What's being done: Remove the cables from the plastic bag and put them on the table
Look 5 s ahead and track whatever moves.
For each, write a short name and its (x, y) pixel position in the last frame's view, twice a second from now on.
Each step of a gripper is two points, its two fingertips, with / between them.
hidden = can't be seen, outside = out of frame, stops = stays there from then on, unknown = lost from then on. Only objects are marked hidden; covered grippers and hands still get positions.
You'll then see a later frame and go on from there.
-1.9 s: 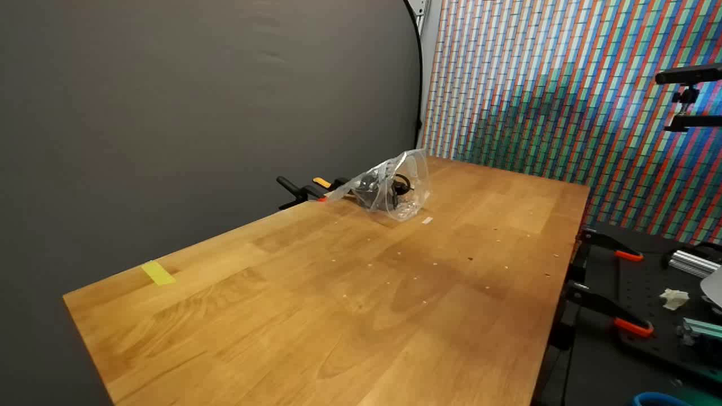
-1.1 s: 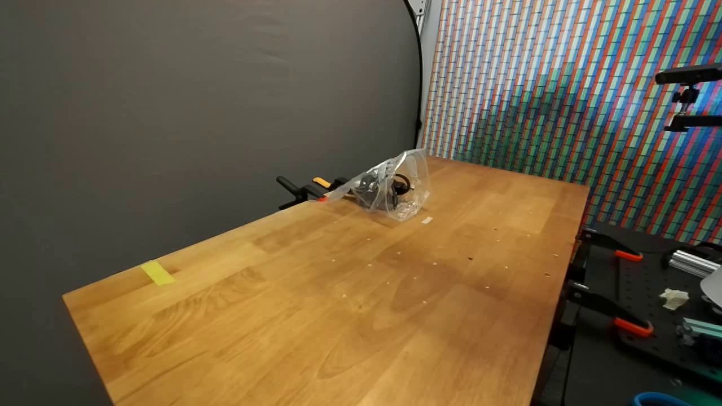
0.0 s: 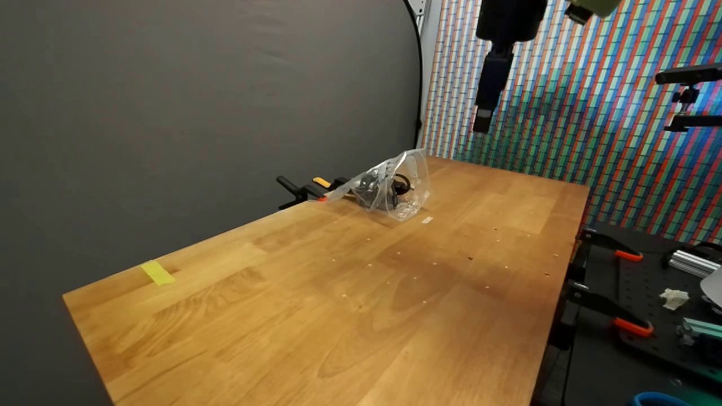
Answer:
black cable harness: (385, 187) (385, 187) (385, 187) (385, 187) (385, 187) (385, 187) (385, 188) (383, 187) (388, 189) (409, 195) (452, 206)
gripper: (486, 110)/(480, 130) (476, 152)/(471, 179) (457, 168)/(448, 195) (430, 173)/(415, 196) (411, 171)/(394, 194) (401, 168)/(385, 191) (395, 177)/(384, 193) (388, 180)/(386, 183) (397, 179)/(397, 180) (422, 186)/(421, 187) (466, 166)/(465, 167)

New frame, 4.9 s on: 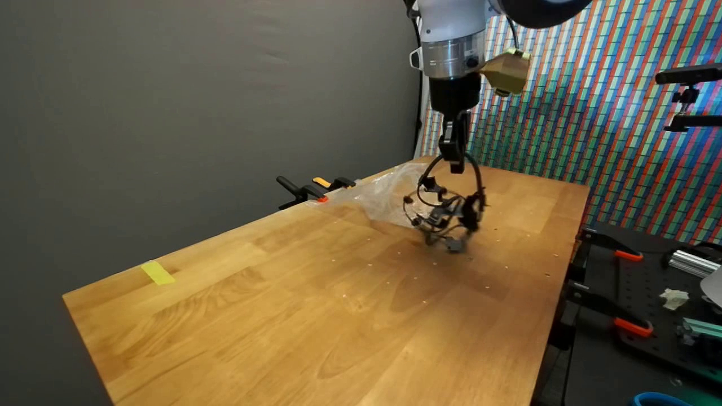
black cable harness: (449, 209) (473, 187) (468, 213) (415, 242) (384, 242) (417, 236) (438, 222) (445, 214) (452, 205) stops
gripper: (458, 170)/(458, 171) (489, 142)/(489, 143) (480, 148)/(479, 148) (412, 189)/(410, 189) (384, 186)/(382, 186) (452, 197)/(451, 198) (483, 190)/(482, 190) (478, 156)/(477, 157) (456, 146)/(450, 152) (454, 120)/(440, 147) (470, 111)/(458, 145)

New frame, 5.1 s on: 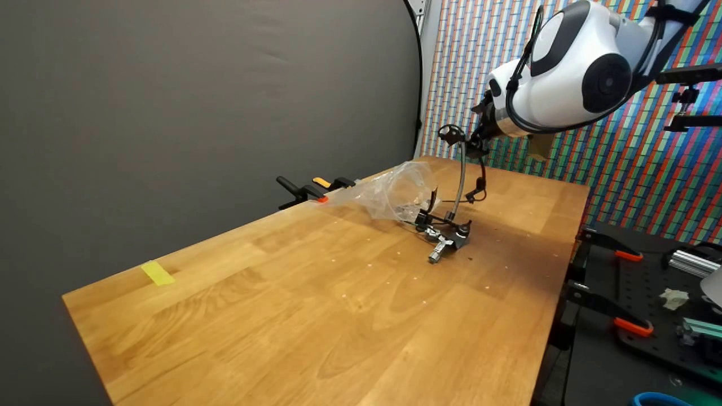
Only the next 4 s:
gripper: (472, 113)/(461, 147) (474, 114)/(464, 148) (474, 115)/(464, 149) (465, 125)/(463, 158) (465, 130)/(471, 160) (465, 130)/(472, 159) (465, 130)/(472, 159) (464, 145)/(471, 172) (467, 152)/(471, 177)

